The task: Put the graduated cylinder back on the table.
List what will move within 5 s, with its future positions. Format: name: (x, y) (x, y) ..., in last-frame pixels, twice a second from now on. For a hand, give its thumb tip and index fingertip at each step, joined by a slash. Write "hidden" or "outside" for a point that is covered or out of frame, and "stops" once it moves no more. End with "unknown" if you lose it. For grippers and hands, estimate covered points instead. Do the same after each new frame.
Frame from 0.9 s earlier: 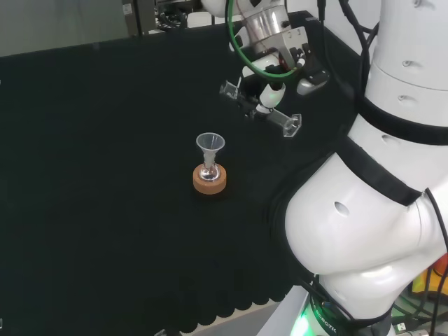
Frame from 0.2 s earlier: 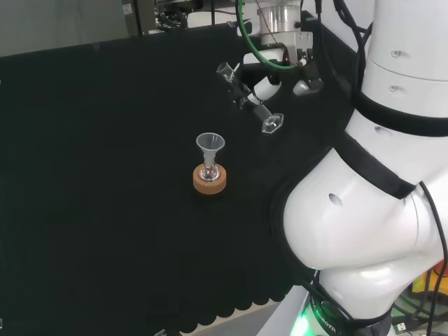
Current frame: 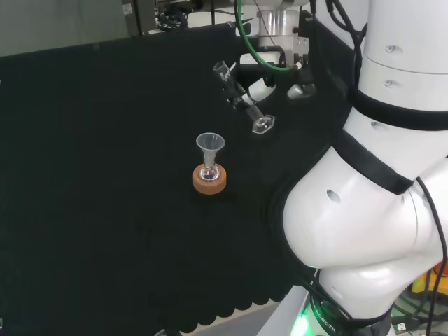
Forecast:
clear glass graduated cylinder: (243, 97) (227, 96) (216, 98) (211, 99) (209, 98) (209, 99) (210, 102) (213, 102) stops
five-fingered robot hand: (235, 104)/(227, 85) (220, 102)/(213, 84) (209, 104)/(203, 86) (204, 104)/(200, 86) (202, 103)/(198, 85) (202, 106)/(198, 88) (201, 109)/(199, 92) (204, 109)/(202, 92) (206, 108)/(200, 92) (205, 107)/(196, 92) (206, 103)/(196, 81)

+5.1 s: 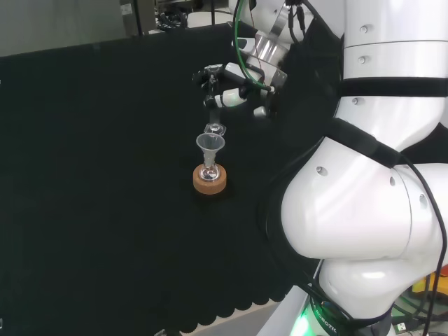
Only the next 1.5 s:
five-fingered robot hand: (206, 102)/(196, 78) (215, 88)/(206, 62) (228, 65)/(221, 36) (237, 52)/(230, 20)

